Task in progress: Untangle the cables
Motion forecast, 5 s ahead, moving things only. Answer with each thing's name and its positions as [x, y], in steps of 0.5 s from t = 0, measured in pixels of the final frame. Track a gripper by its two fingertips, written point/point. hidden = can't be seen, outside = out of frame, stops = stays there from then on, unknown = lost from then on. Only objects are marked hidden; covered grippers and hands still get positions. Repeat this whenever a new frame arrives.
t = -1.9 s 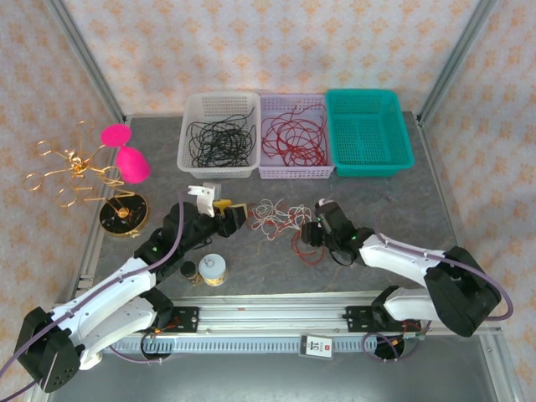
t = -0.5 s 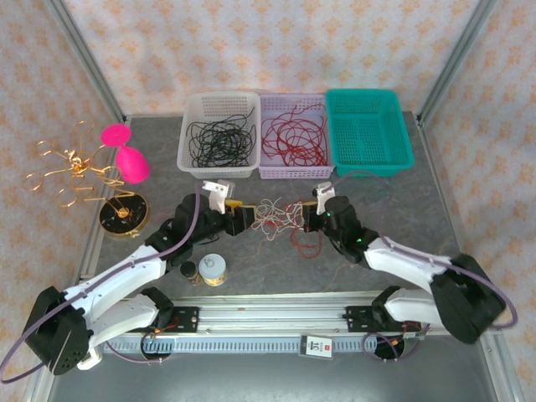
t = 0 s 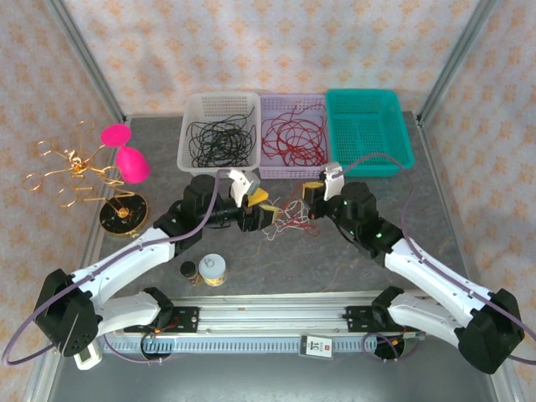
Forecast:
red cable: [299, 215] [296, 215] [292, 210] [287, 196] [284, 174] [265, 153] [246, 129] [256, 132] [264, 142] [273, 111] [290, 59]
robot's left gripper: [268, 196]/[278, 210] [280, 190]/[289, 204] [286, 189]/[286, 190] [283, 177]/[283, 177] [275, 137]/[276, 138] [258, 89]/[259, 90] [239, 52]/[240, 53] [260, 77]/[261, 77] [258, 97]/[259, 97] [236, 127]/[251, 139] [229, 175]/[246, 185]
robot's right gripper: [305, 186]/[305, 186] [296, 190]/[296, 190] [291, 188]/[295, 185] [276, 210]/[286, 205] [290, 220]/[296, 219] [298, 224]/[307, 223] [298, 214]/[313, 211] [276, 161]/[292, 145] [247, 160]/[250, 156] [276, 126]/[277, 125] [291, 65]/[292, 65]

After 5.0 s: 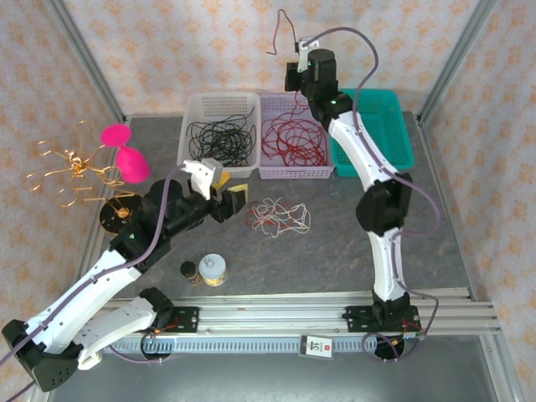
red cable: [290, 59] [295, 109] [297, 122] [295, 124] stops
red cable: [267, 216] [267, 216] [267, 216] [267, 216] [267, 216] [267, 216] [267, 216] [267, 216] [268, 214] [273, 203] [277, 191]
white cable: [270, 213] [270, 213] [270, 213] [270, 213] [270, 213] [270, 213] [270, 213] [270, 213] [271, 211] [278, 204] [278, 194]
short white cable: [276, 219] [276, 219] [276, 219] [276, 219] [276, 219] [276, 219] [276, 219] [276, 219] [278, 219] [285, 215] [284, 209]
robot's left gripper: [229, 174]/[246, 185] [232, 178]/[248, 187] [236, 179]/[252, 188] [238, 186]/[254, 194] [243, 181]/[259, 188] [245, 179]/[260, 185] [242, 188]/[256, 192] [243, 197]/[256, 201] [243, 197]/[256, 201] [245, 196]/[257, 201] [250, 183]/[262, 191]
robot's right gripper: [291, 65]/[292, 65] [291, 130]/[291, 130] [294, 147]/[295, 148] [289, 144]/[299, 145] [289, 151]/[310, 152] [310, 160]/[333, 161] [308, 208]/[324, 210] [299, 201]/[310, 201] [285, 209]/[291, 209] [289, 186]/[289, 186] [289, 146]/[289, 145]

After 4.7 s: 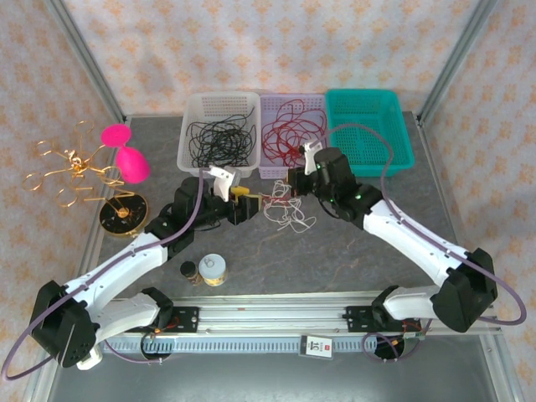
red cable: [276, 199] [278, 186] [283, 191] [282, 190] [282, 190] [279, 192] [272, 178] [271, 153] [267, 130] [242, 127] [270, 123]
white cable: [281, 201] [276, 190] [273, 198] [272, 196] [270, 199] [270, 200] [266, 194] [253, 209] [250, 213] stops
short white cable: [287, 214] [282, 205] [278, 209] [278, 209] [276, 212] [275, 213] [273, 210] [265, 218] stops
long white cable: [293, 216] [287, 208] [282, 209] [282, 209] [281, 212] [281, 213] [279, 208] [271, 218] stops
robot's left gripper: [248, 191]/[260, 198] [247, 179]/[259, 188] [244, 182]/[258, 192] [259, 177]/[272, 193] [266, 156]/[279, 171] [277, 163]/[277, 163] [266, 144]/[266, 144] [253, 109]/[253, 110] [230, 65]/[231, 66] [218, 39]/[219, 39] [240, 63]/[240, 63]
robot's right gripper: [290, 171]/[290, 171] [288, 133]/[288, 133] [286, 164]/[286, 164] [282, 162]/[282, 162] [279, 167]/[279, 167] [277, 173]/[277, 173] [270, 173]/[281, 168] [280, 201]/[289, 201] [295, 196]/[310, 196] [292, 187]/[317, 181] [268, 136]/[290, 108]

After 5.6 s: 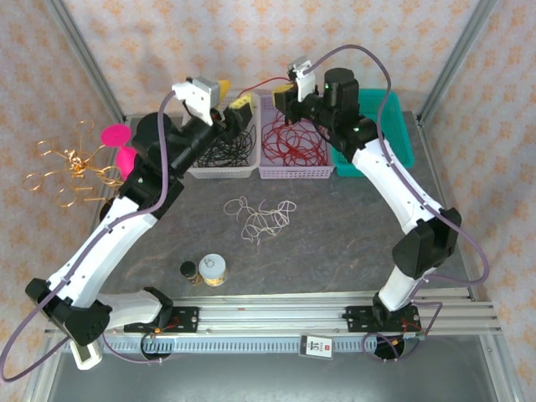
red cable: [281, 111] [287, 119] [291, 129] stops
white cable: [250, 213] [250, 213] [250, 213] [250, 213] [250, 213] [250, 213] [251, 213] [252, 214] [253, 212] [255, 200] [253, 186]
short white cable: [265, 220] [265, 220] [265, 220] [265, 220] [265, 220] [265, 220] [265, 220] [265, 220] [264, 221] [261, 218] [261, 202]
long white cable: [271, 220] [271, 220] [271, 220] [271, 220] [271, 220] [271, 220] [271, 220] [271, 220] [270, 221] [270, 219] [270, 207]
robot's left gripper: [229, 83]/[248, 93] [220, 149]/[239, 158] [222, 161]/[240, 168] [220, 173]/[238, 177] [212, 192]/[228, 190] [215, 198]/[232, 197] [215, 193]/[233, 193] [218, 207]/[233, 208] [225, 209]/[233, 210] [236, 181]/[236, 181] [241, 169]/[242, 169]
robot's right gripper: [273, 93]/[273, 93] [292, 75]/[293, 75] [291, 126]/[297, 126] [290, 116]/[309, 114] [297, 176]/[313, 174] [300, 181]/[316, 180] [302, 183]/[318, 182] [302, 184]/[318, 183] [302, 184]/[318, 183] [269, 197]/[285, 185] [245, 192]/[255, 179]

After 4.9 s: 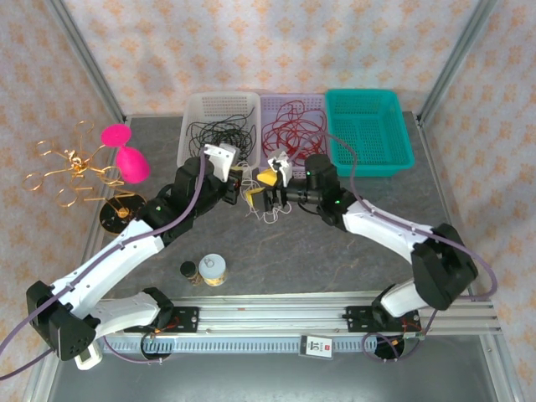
white cable: [252, 188] [257, 175] [253, 144] [250, 121] [238, 109] [240, 105] [233, 93] [225, 75] [257, 105] [268, 100] [301, 126]
short white cable: [260, 203] [262, 199] [266, 203] [264, 203] [254, 216] [252, 224] stops
long white cable: [270, 207] [271, 206] [273, 208] [267, 207] [251, 220] [249, 231] [247, 236] stops
robot's left gripper: [239, 169]/[240, 169] [247, 156]/[247, 156] [236, 116]/[236, 116] [233, 83]/[233, 83] [212, 56]/[213, 56] [220, 57]/[220, 57] [212, 26]/[212, 27] outside [243, 39]/[244, 40] [246, 59]/[247, 59] [236, 83]/[263, 98]
robot's right gripper: [248, 194]/[258, 178] [248, 191]/[257, 187] [275, 210]/[285, 209] [283, 208]/[295, 206] [287, 196]/[306, 190] [237, 190]/[248, 169] [242, 206]/[254, 199] [259, 219]/[276, 211] [258, 147]/[281, 128] [253, 122]/[260, 116] [306, 74]/[306, 74]

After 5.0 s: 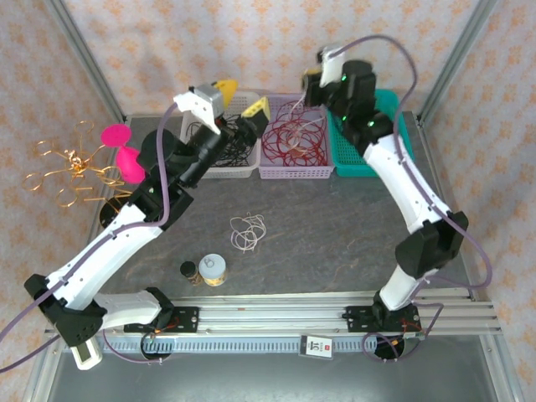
white cable: [301, 126] [354, 117] [361, 136] stops
short white cable: [250, 224] [250, 224] [250, 224] [250, 224] [250, 224] [253, 223] [254, 221] [266, 187] [270, 172] [265, 157] [277, 158]
robot's left gripper: [236, 81]/[263, 96] [231, 168]/[248, 175] [229, 199]/[248, 202] [232, 211]/[247, 213] [227, 209]/[241, 210] [224, 216]/[238, 223] [234, 216]/[234, 216] [246, 179]/[246, 179] [256, 169]/[256, 169] [248, 152]/[248, 153] [259, 154]/[259, 154]
robot's right gripper: [304, 76]/[304, 75] [368, 99]/[369, 99] [361, 126]/[376, 129] [347, 126]/[365, 129] [334, 162]/[351, 164] [333, 163]/[350, 166] [332, 164]/[349, 166] [276, 193]/[290, 180] [261, 186]/[270, 176] [274, 191]/[282, 190] [284, 167]/[304, 151]

